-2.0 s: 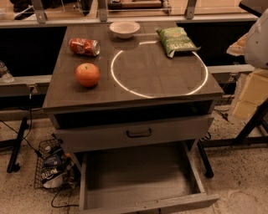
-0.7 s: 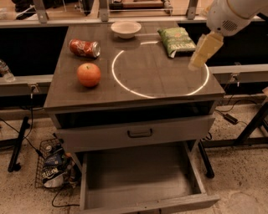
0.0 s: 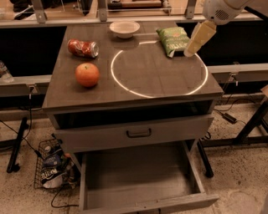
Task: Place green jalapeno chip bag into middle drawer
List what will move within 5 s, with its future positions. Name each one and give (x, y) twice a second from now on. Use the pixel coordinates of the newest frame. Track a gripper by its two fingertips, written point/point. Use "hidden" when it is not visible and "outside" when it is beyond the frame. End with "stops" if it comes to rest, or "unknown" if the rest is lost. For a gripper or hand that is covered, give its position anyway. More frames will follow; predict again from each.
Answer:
green jalapeno chip bag: (176, 41) (176, 41) (176, 41) (176, 41) (176, 41) (176, 40) (177, 40) (171, 37) (172, 31) (175, 35) (187, 45)
robot gripper with yellow fingers: (187, 54)/(202, 6) (182, 55)/(200, 13) (180, 55)/(198, 20) (175, 55)/(193, 28) (172, 55)/(188, 33) (174, 50)/(184, 36) (177, 45)/(181, 39) (175, 30)/(175, 28) (176, 22)/(177, 19) (179, 26)/(179, 23) (192, 35)/(193, 31)

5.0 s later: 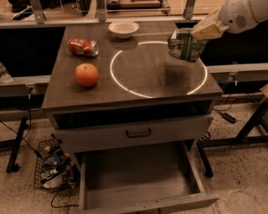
green jalapeno chip bag: (187, 45) (185, 57) (186, 68) (191, 84) (202, 100) (202, 116) (202, 148) (191, 171) (187, 170) (180, 168) (165, 166)
robot gripper with yellow fingers: (192, 35)/(193, 31) (190, 46)/(190, 43) (195, 58)/(195, 54) (204, 76)/(204, 71) (216, 97)/(215, 92) (215, 117)/(215, 112) (215, 145)/(215, 140) (201, 162)/(200, 157) (195, 163)/(195, 159) (188, 162)/(188, 158) (172, 160)/(173, 156)

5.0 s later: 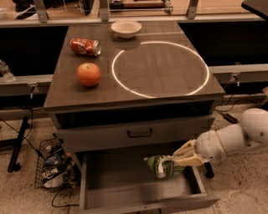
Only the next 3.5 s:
green jalapeno chip bag: (165, 166) (156, 166) (151, 169) (150, 173) (149, 177) (149, 181) stops
robot gripper with yellow fingers: (172, 160)/(173, 156) (162, 161)/(162, 158) (156, 166)/(156, 161) (154, 171)/(154, 165) (162, 178)/(162, 160) (175, 185)/(176, 151) (194, 176)/(198, 148) (204, 162)/(205, 153)

